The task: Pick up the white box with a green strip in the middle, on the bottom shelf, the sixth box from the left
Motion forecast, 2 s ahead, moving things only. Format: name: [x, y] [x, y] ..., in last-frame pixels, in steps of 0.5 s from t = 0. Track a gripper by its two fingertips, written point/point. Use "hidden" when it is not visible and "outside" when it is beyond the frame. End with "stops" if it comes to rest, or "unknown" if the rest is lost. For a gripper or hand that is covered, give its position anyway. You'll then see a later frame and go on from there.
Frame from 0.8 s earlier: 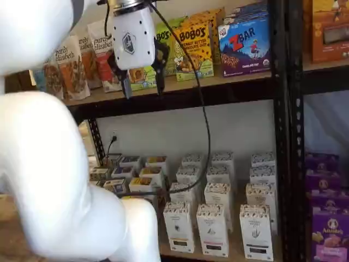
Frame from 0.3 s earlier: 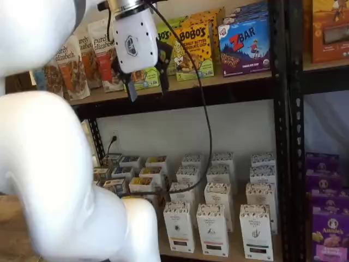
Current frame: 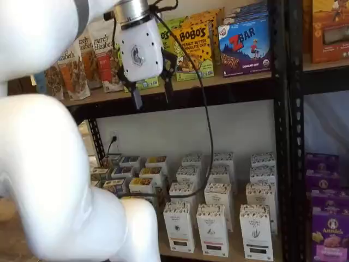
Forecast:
gripper: [140, 104]/[169, 98] [154, 134]/[182, 130] [170, 168]/[197, 166] [187, 196]/[213, 195] [203, 205]/[227, 204]

